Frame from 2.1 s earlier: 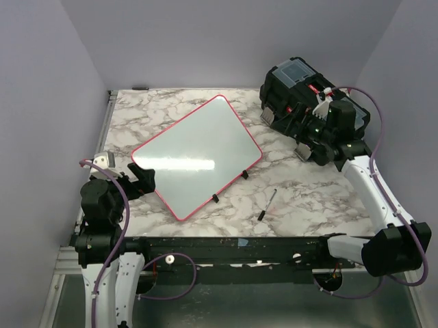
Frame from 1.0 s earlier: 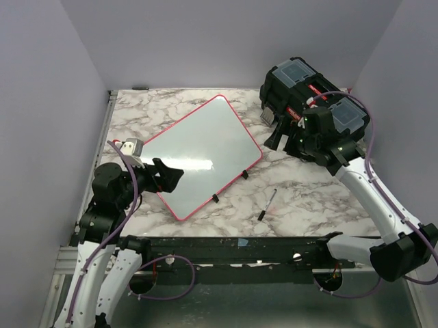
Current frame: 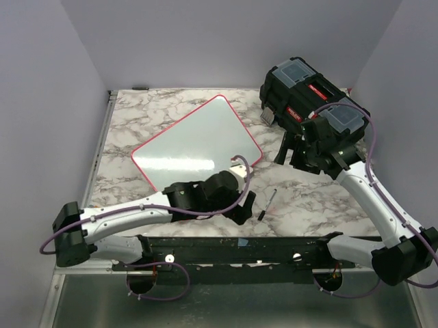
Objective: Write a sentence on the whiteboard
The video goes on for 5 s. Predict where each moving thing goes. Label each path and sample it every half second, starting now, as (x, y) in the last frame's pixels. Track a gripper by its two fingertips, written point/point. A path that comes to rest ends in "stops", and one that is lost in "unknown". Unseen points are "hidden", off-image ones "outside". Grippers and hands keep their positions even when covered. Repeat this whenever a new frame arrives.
white marker pen: (268, 204) hidden hidden hidden hidden hidden (273, 199) (262, 192) (256, 186) (263, 181) (270, 179)
black marker cap: (261, 215) hidden hidden hidden hidden hidden hidden (244, 200) (238, 192) (245, 185) hidden
robot's left gripper: (233, 199)/(251, 213) (258, 209)/(271, 220) (260, 212)/(268, 219) (261, 214)/(264, 216) (259, 215)/(260, 215) (261, 213)/(261, 214) (255, 212)/(256, 212) (240, 199)/(240, 200) (238, 192)/(238, 193) (245, 185)/(245, 186) (249, 181)/(249, 182)
robot's right gripper: (276, 161)/(300, 167) (281, 160)/(306, 168) (282, 162)/(306, 171) (282, 162)/(306, 171) (279, 164)/(301, 173) (269, 163)/(289, 170) (262, 161)/(279, 165) (260, 169)/(270, 169) (260, 176)/(266, 174) (261, 180)/(265, 179) (260, 182)/(264, 182)

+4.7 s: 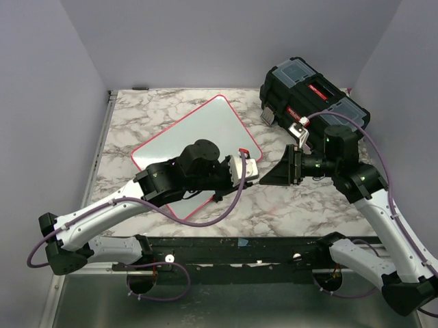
robot's left gripper: (247, 184)/(247, 185) (249, 182)/(250, 182) (250, 183)/(250, 184) (250, 183)/(250, 184) (250, 183)/(250, 184) (251, 182)/(251, 183) (250, 182)/(250, 183) (250, 183)/(250, 184) (250, 183)/(250, 184) (249, 184)/(249, 185) (240, 177)/(243, 195)

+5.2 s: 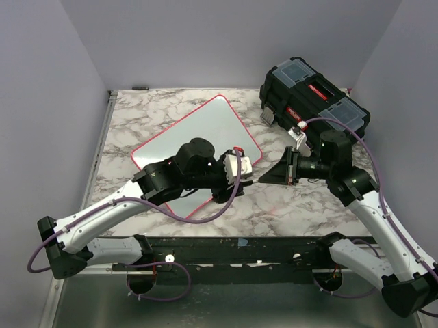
white marker pen: (270, 179) (270, 179) (270, 179) (270, 179) (270, 179) (279, 173) (296, 164) (313, 157) (323, 155) stops
robot's left gripper: (240, 175)/(244, 192) (249, 177)/(252, 190) (251, 181)/(252, 186) (251, 183)/(252, 185) (251, 183)/(251, 185) (233, 189)/(234, 191) (235, 191)/(236, 193) (252, 194)/(253, 196) (269, 192)/(270, 193) stops
robot's right gripper: (260, 180)/(260, 180) (260, 179)/(260, 180) (260, 180)/(260, 180) (260, 180)/(260, 180) (260, 180)/(261, 180) (263, 178)/(263, 177) (281, 163)/(282, 163) (312, 153)/(313, 153) (318, 152)/(320, 152) stops

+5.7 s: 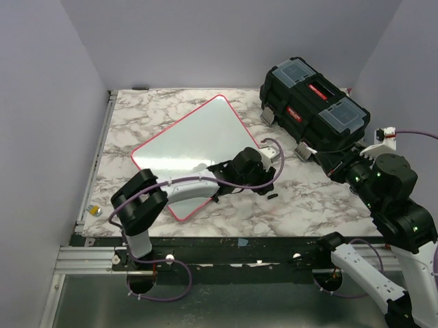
red-framed whiteboard: (198, 156) (198, 156) (198, 156) (198, 156) (198, 156) (198, 156) (198, 156) (199, 156) (201, 156) (205, 156) (208, 156)
white marker pen: (324, 156) (320, 154) (316, 154) (311, 156) (308, 157) (305, 158) (303, 159) (302, 160) (303, 160) (304, 163) (306, 166)
robot's left gripper: (267, 181)/(273, 187) (235, 155)/(244, 163) (175, 133)/(194, 139) (133, 126)/(154, 125) (146, 118)/(158, 117) (156, 124)/(163, 122) (163, 129)/(167, 127) (170, 132)/(172, 131) (176, 133)/(177, 133) (180, 133)/(181, 133) (189, 133)/(190, 133)
robot's right gripper: (318, 153)/(320, 153) (315, 150)/(316, 151) (309, 148)/(310, 148) (304, 151)/(306, 151) (300, 154)/(301, 155) (298, 156)/(300, 156) (296, 157)/(298, 157) (295, 158)/(296, 158) (296, 158)/(297, 158) (299, 160)/(300, 160) (300, 163)/(301, 163)

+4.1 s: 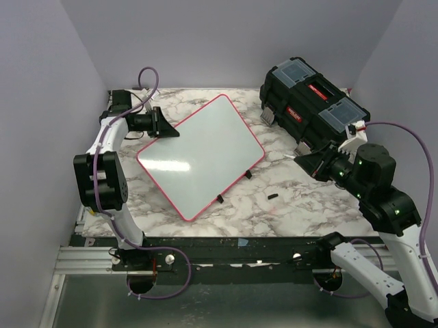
red-framed whiteboard: (202, 156) (205, 156) (209, 156) (218, 159) (222, 164) stops
white marker pen: (303, 161) (305, 164) (306, 166) (305, 169) (299, 168) (292, 166) (286, 167) (282, 166) (278, 163) (265, 161) (246, 171)
robot's left gripper: (178, 133)/(179, 133) (181, 133)/(182, 133) (189, 133)/(190, 133) (202, 138)/(203, 138) (201, 142)/(201, 142) stops
robot's right gripper: (297, 158)/(298, 158) (299, 161)/(300, 162) (300, 164)/(302, 164) (299, 166)/(300, 166) (293, 166)/(295, 167) (284, 163)/(285, 164) (280, 166)/(281, 166) (275, 164)/(276, 164) (273, 163)/(274, 163) (260, 156)/(261, 156) (237, 173)/(238, 172)

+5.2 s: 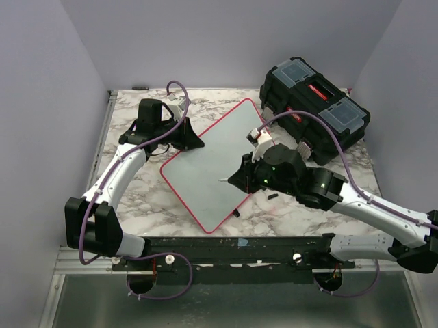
white marker pen: (237, 180) (231, 190) (226, 188) (225, 187) (219, 185) (214, 179) (213, 176) (210, 176) (203, 177) (195, 179) (192, 180)
robot's right gripper: (230, 180)/(231, 179) (224, 187)/(226, 186) (219, 185)/(220, 184) (219, 184)/(220, 183) (211, 184)/(213, 183) (207, 176)/(208, 175) (206, 173)/(208, 172) (203, 173)/(204, 172) (197, 172)/(199, 171) (185, 174)/(187, 173) (184, 175)/(185, 174)

